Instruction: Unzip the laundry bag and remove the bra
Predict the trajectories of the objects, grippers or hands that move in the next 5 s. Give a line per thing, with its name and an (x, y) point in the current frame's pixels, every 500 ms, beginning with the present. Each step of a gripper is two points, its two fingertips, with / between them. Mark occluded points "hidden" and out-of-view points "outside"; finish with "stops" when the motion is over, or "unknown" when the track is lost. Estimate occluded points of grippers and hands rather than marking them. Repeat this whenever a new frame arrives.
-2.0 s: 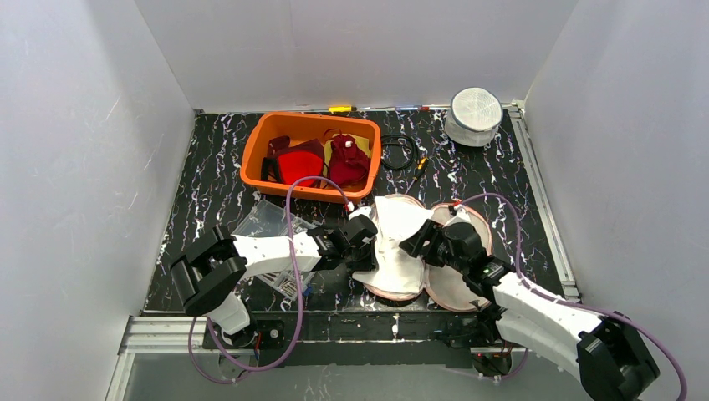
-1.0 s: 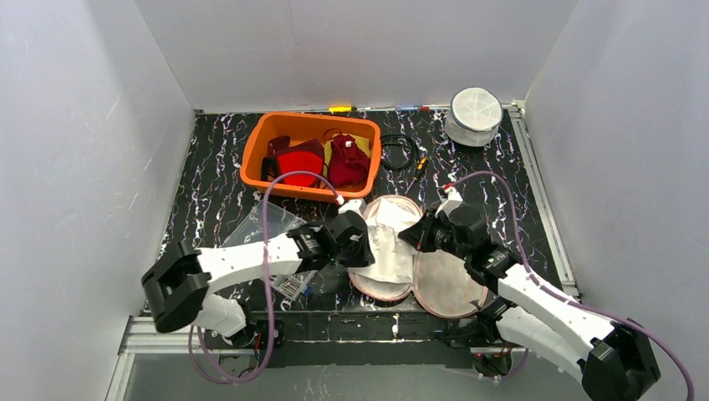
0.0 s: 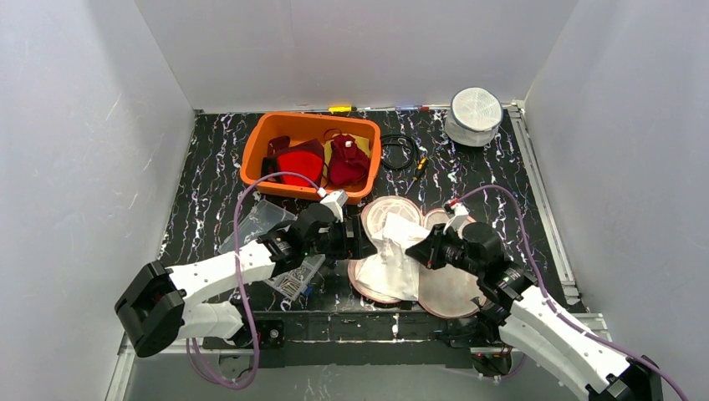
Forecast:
robot's left gripper: (355, 250)/(376, 250) (352, 246)/(373, 250) (359, 252)/(378, 258) (359, 251)/(378, 258) (360, 247)/(379, 255) (359, 244)/(378, 254) (366, 249)/(386, 256) (368, 259)/(384, 263) (374, 264)/(385, 267) (376, 265)/(392, 269) (382, 270)/(383, 270)
robot's right gripper: (407, 250)/(407, 250) (407, 253)/(407, 253) (407, 255)/(407, 255) (406, 256)/(406, 256) (406, 257)/(406, 257) (406, 256)/(406, 256) (404, 259)/(404, 259) (404, 263)/(404, 263) (405, 267)/(405, 267) (406, 269)/(406, 269) (403, 272)/(410, 273)

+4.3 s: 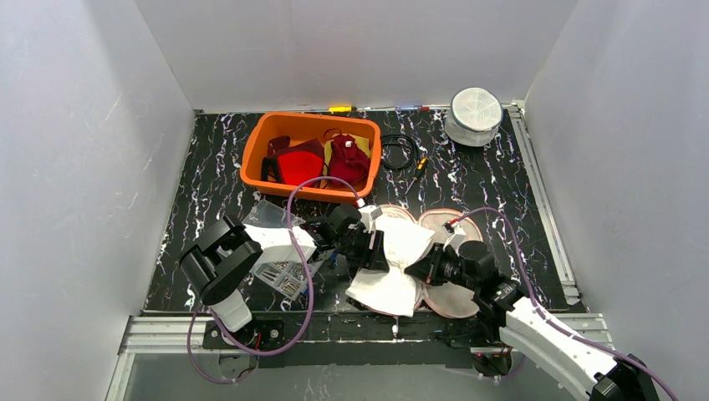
white bra: (391, 267) (387, 265) (382, 262) (379, 262) (380, 269) (378, 268) (368, 229) (325, 164) (314, 136) (323, 150) (321, 154)
robot's left gripper: (376, 266)/(389, 270) (380, 270)/(384, 271) (381, 265)/(382, 265) (375, 252)/(376, 252) (366, 267)/(374, 269) (371, 265)/(372, 265) (369, 218)/(371, 218) (319, 141)/(320, 141) (315, 107)/(316, 106) (320, 145)/(327, 143) (300, 152)/(323, 145)
robot's right gripper: (406, 270)/(406, 270) (406, 272)/(407, 272) (400, 253)/(419, 253) (409, 239)/(431, 237) (408, 256)/(431, 256) (407, 254)/(429, 254) (416, 237)/(439, 233) (416, 241)/(439, 237) (411, 253)/(432, 250) stops

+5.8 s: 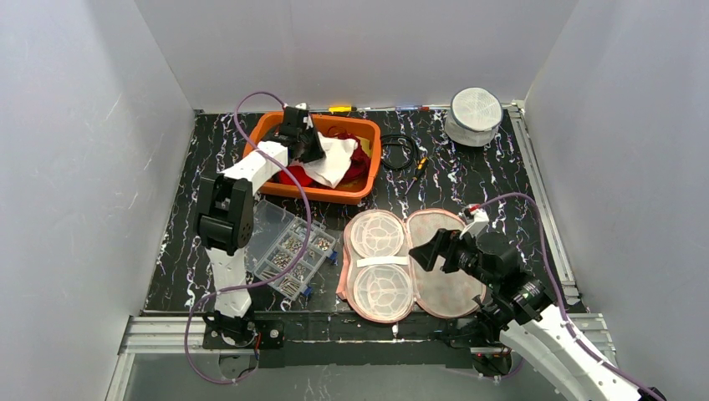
pink patterned clamshell laundry bag: (411, 265) (411, 265) (411, 265) (411, 265) (406, 263) (405, 263) (405, 263) (405, 262) (401, 259) (391, 258) (378, 260)
robot's left gripper: (322, 156)/(325, 155) (323, 155)/(342, 153) (341, 256)/(362, 263) (343, 280)/(359, 284) (339, 282)/(353, 285) (341, 277)/(357, 281) (340, 274)/(359, 280) (330, 279)/(349, 284) (329, 274)/(348, 279) (339, 269)/(358, 274) (331, 263)/(351, 266)
robot's right gripper: (410, 250)/(433, 248) (428, 241)/(453, 248) (452, 244)/(477, 258) (462, 242)/(483, 258) (469, 252)/(470, 252) (469, 234)/(469, 234) (455, 245)/(475, 256) (462, 244)/(462, 244) (446, 220)/(446, 220) (411, 219)/(411, 219) (374, 232)/(374, 232)

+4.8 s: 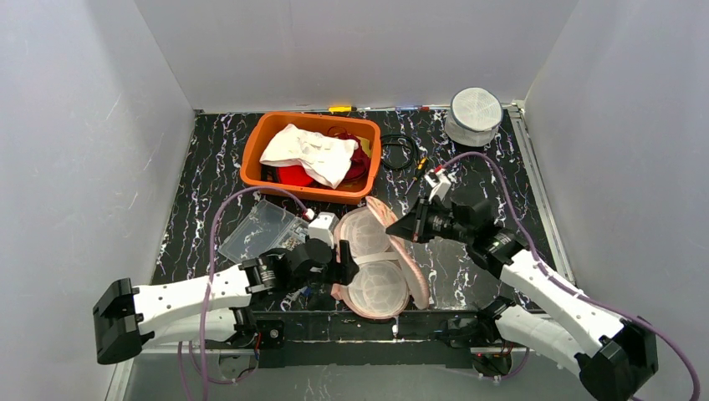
pink patterned clamshell laundry bag: (382, 259) (374, 260) (374, 261) (373, 261) (373, 261) (373, 261) (374, 261) (377, 261) (401, 254) (449, 240) (489, 224)
robot's left gripper: (338, 263)/(358, 267) (319, 270)/(338, 271) (313, 274)/(331, 273) (310, 270)/(329, 271) (349, 257)/(364, 262) (341, 264)/(349, 265) (338, 271)/(345, 271) (347, 273)/(352, 274) (344, 272)/(354, 273) (335, 265)/(346, 266) (331, 270)/(342, 271)
robot's right gripper: (387, 228)/(387, 228) (366, 231)/(366, 231) (346, 241)/(354, 242) (356, 232)/(379, 228) (393, 262)/(417, 258) (391, 259)/(415, 258) (394, 258)/(414, 261) (390, 264)/(397, 266) (411, 257)/(411, 257) (464, 237)/(464, 237) (504, 231)/(504, 231)

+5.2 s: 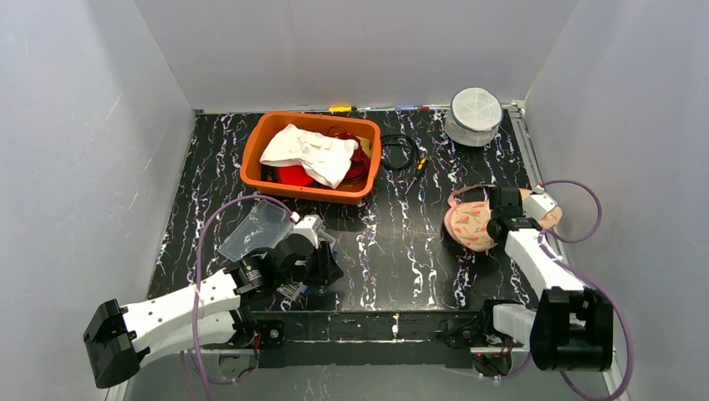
pink patterned clamshell laundry bag: (501, 218) (497, 222) (500, 221) (503, 221) (512, 226) (518, 229) (515, 229) (511, 228) (499, 224) (489, 224) (491, 223)
robot's right gripper: (505, 232)/(506, 232) (495, 199)/(516, 219) (428, 217)/(449, 222) (429, 218)/(449, 222) (458, 228)/(480, 238) (470, 205)/(494, 219) (483, 198)/(504, 210) (487, 214)/(496, 218) (465, 216)/(468, 216) (454, 209)/(478, 212) (428, 233)/(441, 235)

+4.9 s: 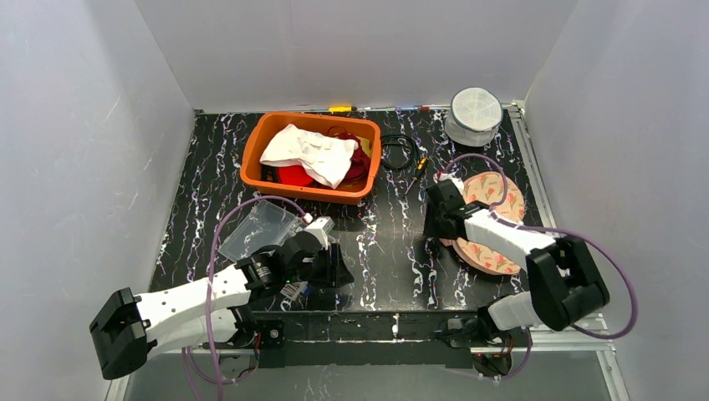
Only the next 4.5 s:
pink patterned clamshell laundry bag: (489, 223) (507, 223) (518, 222) stops
robot's left gripper: (341, 277)/(353, 279) (339, 280)/(351, 281) (336, 274)/(350, 276) (300, 242)/(329, 245) (289, 252)/(316, 250) (292, 252)/(318, 249) (291, 254)/(317, 251) (289, 254)/(316, 251) (289, 255)/(316, 252) (284, 258)/(309, 254)
robot's right gripper: (428, 231)/(441, 233) (458, 224)/(473, 231) (434, 210)/(461, 216) (417, 232)/(443, 236) (425, 166)/(450, 179) (474, 136)/(488, 157) (478, 127)/(487, 147) (477, 122)/(483, 141) (477, 131)/(477, 131) (480, 108)/(480, 108)

